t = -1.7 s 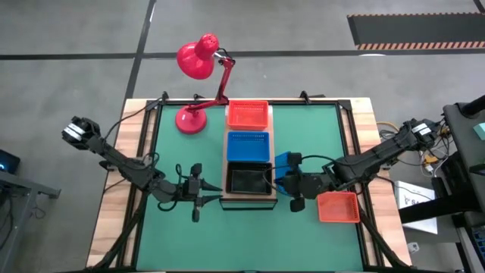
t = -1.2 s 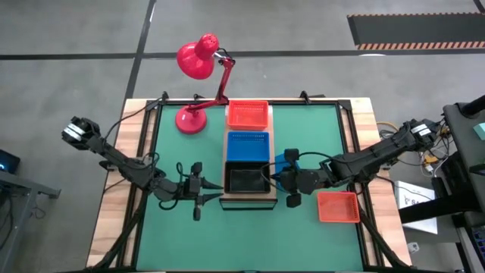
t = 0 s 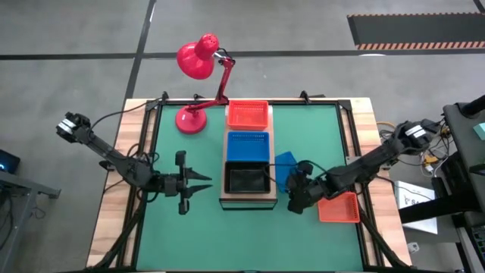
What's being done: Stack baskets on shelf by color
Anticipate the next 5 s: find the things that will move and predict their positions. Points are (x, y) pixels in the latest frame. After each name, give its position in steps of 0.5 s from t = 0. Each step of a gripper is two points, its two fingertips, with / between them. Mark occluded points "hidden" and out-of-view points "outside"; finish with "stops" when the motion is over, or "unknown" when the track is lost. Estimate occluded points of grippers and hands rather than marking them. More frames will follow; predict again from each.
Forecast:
blue plastic tray: (287, 171) (288, 170) (288, 170) (290, 169) (304, 172) (308, 176) (310, 166) (312, 152) (305, 138) (270, 138) (249, 137)
robot's right gripper: (284, 190)/(286, 182) (279, 190)/(282, 183) (283, 186)/(283, 185) (293, 173)/(293, 173) (299, 160)/(299, 160) (302, 187)/(303, 183) (304, 196)/(305, 188) (307, 184)/(307, 184) (301, 150)/(301, 150) (266, 148)/(266, 148) (249, 150)/(249, 150)

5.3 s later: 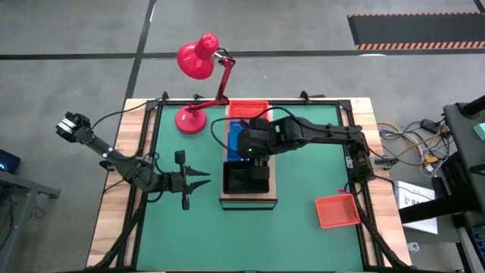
orange plastic tray: (337, 211) (337, 211) (337, 211) (337, 211) (337, 211) (337, 211) (337, 211) (337, 211) (337, 211) (337, 210) (335, 199)
robot's right gripper: (248, 152)/(248, 152) (247, 152)/(247, 149) (260, 150)/(260, 145) (277, 141)/(277, 141) (273, 145)/(273, 145) (270, 143)/(270, 143) (275, 161)/(275, 161) (302, 199)/(302, 199) (320, 219)/(322, 214) (345, 231)/(345, 223) (336, 225)/(336, 225)

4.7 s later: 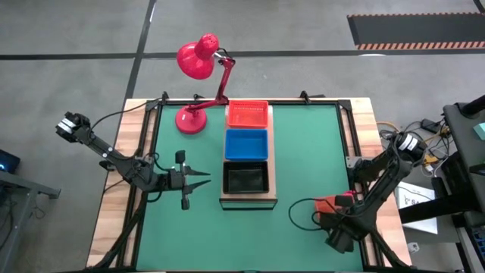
orange plastic tray: (336, 210) (333, 191) (314, 153) (283, 118) (256, 106) (250, 107) (249, 111) stops
robot's right gripper: (341, 230)/(341, 224) (331, 215)/(331, 214) (308, 171)/(308, 171) (278, 128)/(279, 128) (256, 120)/(256, 120) (252, 118)/(252, 117) (249, 121)/(250, 118) (244, 118)/(245, 115) (245, 122)/(246, 120) (246, 120)/(246, 115) (248, 116)/(248, 115)

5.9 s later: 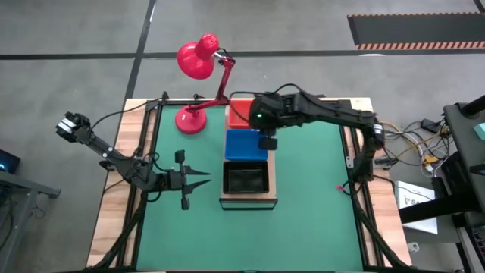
robot's left gripper: (210, 175)/(210, 179) (210, 182)/(210, 187) (209, 176)/(209, 179) (204, 163)/(204, 163) (194, 159)/(194, 159) stops
robot's right gripper: (258, 126)/(258, 121) (269, 159)/(269, 156) (282, 149)/(282, 148) (290, 148)/(290, 147) (303, 144)/(303, 143) (313, 145)/(313, 144) (308, 148)/(308, 147) stops

